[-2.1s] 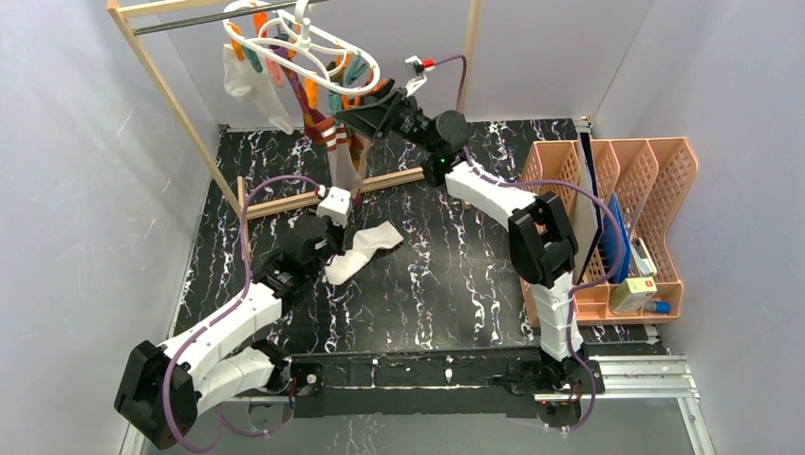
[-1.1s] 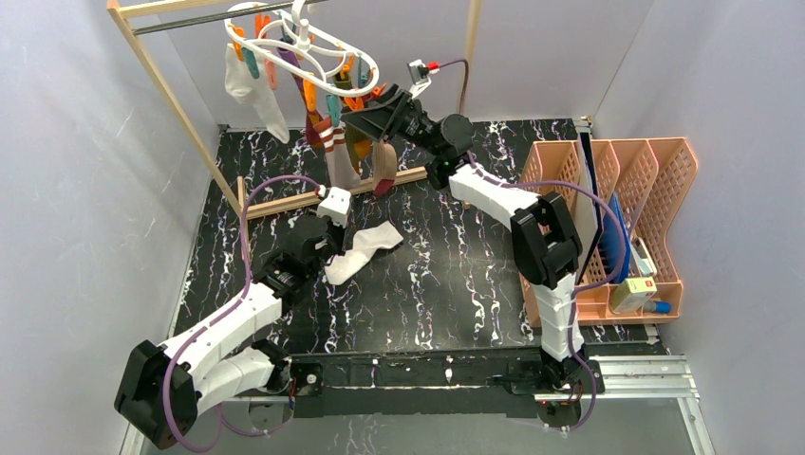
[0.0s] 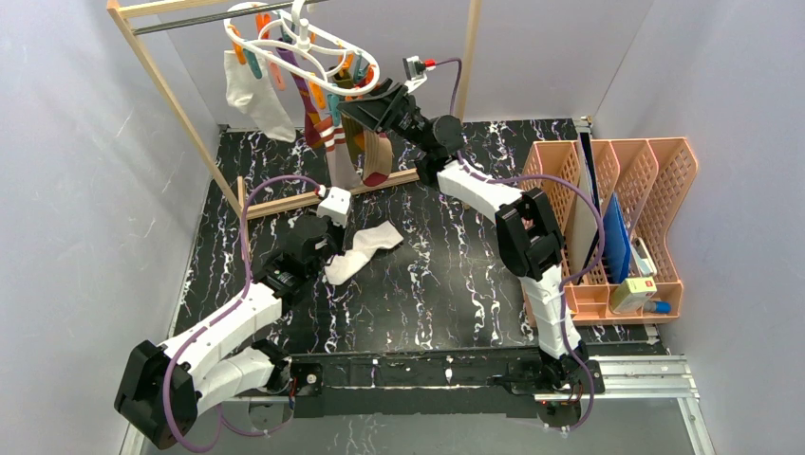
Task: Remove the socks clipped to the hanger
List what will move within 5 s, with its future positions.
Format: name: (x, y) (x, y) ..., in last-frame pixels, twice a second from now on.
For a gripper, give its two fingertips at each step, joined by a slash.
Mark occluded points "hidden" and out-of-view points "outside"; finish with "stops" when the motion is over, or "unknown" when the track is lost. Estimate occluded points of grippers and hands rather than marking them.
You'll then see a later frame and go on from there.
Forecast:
grey sock with red-striped cuff: (338, 157) (338, 157) (338, 157) (340, 160) (351, 213) (354, 237) (359, 239) stops
white sock: (257, 98) (256, 100) (255, 96) (255, 99) (257, 106) (264, 122) (277, 143) (306, 159) (319, 151) (301, 148) (288, 157)
purple striped socks: (306, 98) (301, 97) (303, 98) (301, 97) (302, 101) (296, 110) (292, 120) (291, 140) (291, 143) (288, 141) (294, 131)
olive striped sock: (352, 119) (351, 118) (350, 118) (351, 118) (355, 115) (351, 117) (344, 115) (333, 119) stops
beige sock with maroon stripes: (376, 138) (373, 136) (373, 136) (376, 136) (380, 135) (378, 124) (375, 109) (357, 108) (352, 109) (357, 108) (364, 114)
robot's left gripper: (341, 222)/(342, 222) (341, 222)/(342, 222) (341, 222)/(342, 222) (341, 222)/(342, 222) (341, 222)/(342, 222) (340, 224)/(341, 225) (334, 223)/(341, 226) (306, 217)/(344, 225) (277, 205)/(320, 208) (313, 182)/(341, 185) (307, 178)/(309, 178)
robot's right gripper: (339, 104)/(336, 100) (336, 102)/(333, 99) (333, 101)/(330, 98) (330, 100)/(327, 98) (332, 99)/(330, 98) (335, 98)/(331, 96) (338, 121)/(337, 123) (365, 141)/(375, 138) (378, 165)/(392, 159) stops

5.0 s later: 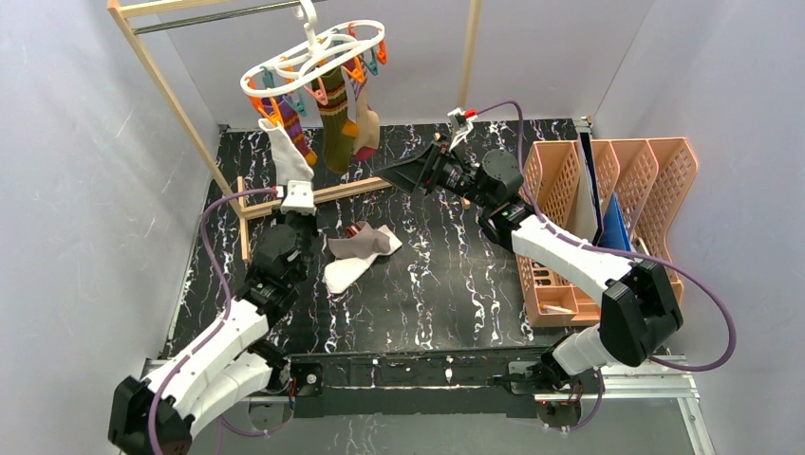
white sock: (287, 156) (306, 172) (310, 175) stops
purple striped socks: (294, 131) (296, 129) (293, 147) stops
olive striped sock: (335, 121) (337, 107) (323, 106) stops
beige sock with maroon stripes: (365, 116) (361, 101) (344, 96) (349, 96) (346, 97) (346, 97) hidden hidden hidden hidden hidden
robot's left gripper: (304, 194)/(305, 194) (319, 218)/(321, 218) stops
robot's right gripper: (377, 171)/(389, 165) (345, 176)/(353, 167) (310, 146)/(331, 131) (297, 145)/(320, 133) (286, 138)/(309, 125) (283, 137)/(301, 127) (283, 130)/(297, 122) (285, 129)/(293, 125) (286, 129)/(293, 125) (282, 130)/(298, 122) (280, 129)/(299, 119)

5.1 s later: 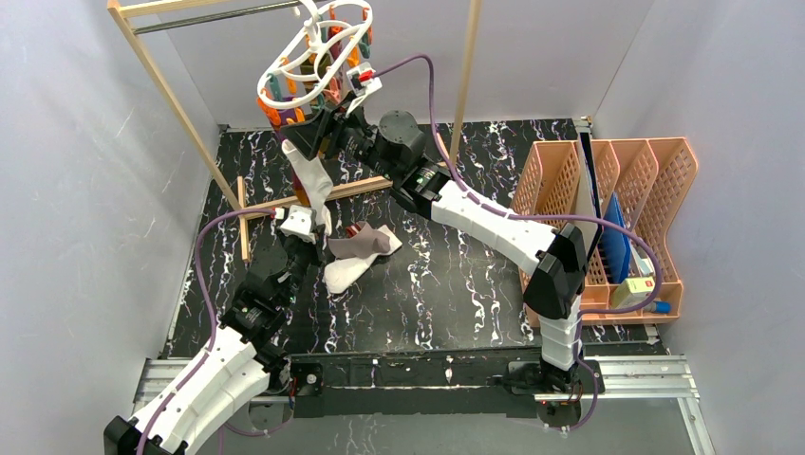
white round clip hanger: (316, 57) (315, 56) (315, 57) (318, 59) (328, 65) (340, 61) (353, 56) (363, 52) (368, 48) (370, 43) (371, 34)
white sock: (311, 177) (310, 177) (313, 207) (319, 267) (318, 269) (319, 266) stops
purple striped socks: (294, 152) (294, 151) (294, 150) (300, 153) (322, 177) (342, 171) (362, 161) (379, 153) (395, 142) (406, 131) (404, 118)
olive striped sock: (324, 108) (324, 107) (325, 107) (327, 114) (331, 133) (329, 136) (332, 139) (338, 140) (343, 134) (346, 133) (347, 115)
beige sock with maroon stripes: hidden hidden hidden (349, 98) hidden hidden (311, 109) (315, 119) (317, 124) (318, 132) (316, 108)
robot's left gripper: (323, 223)/(324, 223) (323, 223)/(325, 224) (324, 223)/(325, 224) (322, 225)/(329, 227) (291, 221)/(332, 228) (290, 209)/(331, 214) stops
robot's right gripper: (280, 128)/(299, 119) (284, 126)/(302, 117) (287, 123)/(296, 118) (288, 122)/(296, 118) (313, 111)/(321, 106) (350, 101)/(358, 96) (383, 81)/(392, 78) (407, 71)/(416, 69) (422, 58)/(431, 56) (433, 44)/(442, 43) (430, 42)/(438, 42)

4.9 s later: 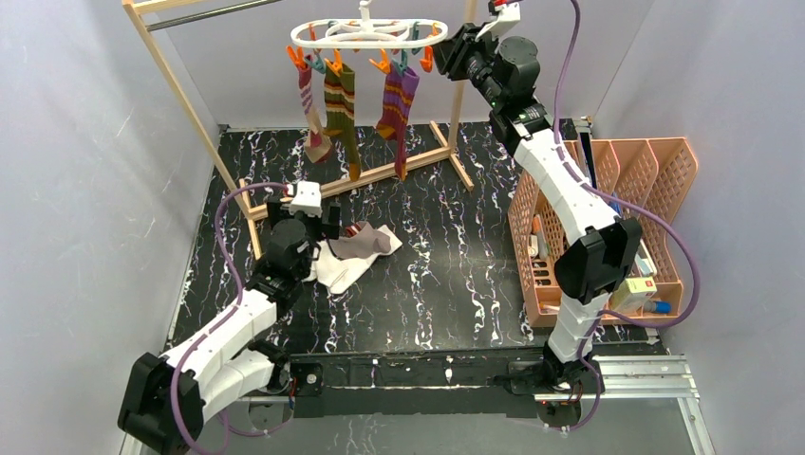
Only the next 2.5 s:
white round clip hanger: (369, 36) (377, 29) (379, 28) (382, 26) (390, 23) (396, 21)
purple striped socks: (399, 114) (417, 125) (403, 121) (406, 126) stops
olive striped sock: (342, 117) (359, 110) (353, 107) (351, 108) (348, 110) (346, 112)
beige sock with maroon stripes: (312, 114) (327, 94) (320, 91) (323, 88) (328, 83) (332, 80)
robot's left gripper: (289, 202)/(329, 206) (286, 184)/(327, 185) (322, 147)/(359, 149) (351, 133)/(361, 134) (350, 135)/(351, 135) (356, 156)/(357, 156)
robot's right gripper: (431, 43)/(439, 43) (437, 47)/(445, 46) (437, 48)/(446, 48) (436, 49)/(445, 48) (437, 54)/(445, 54) (432, 70)/(464, 69)

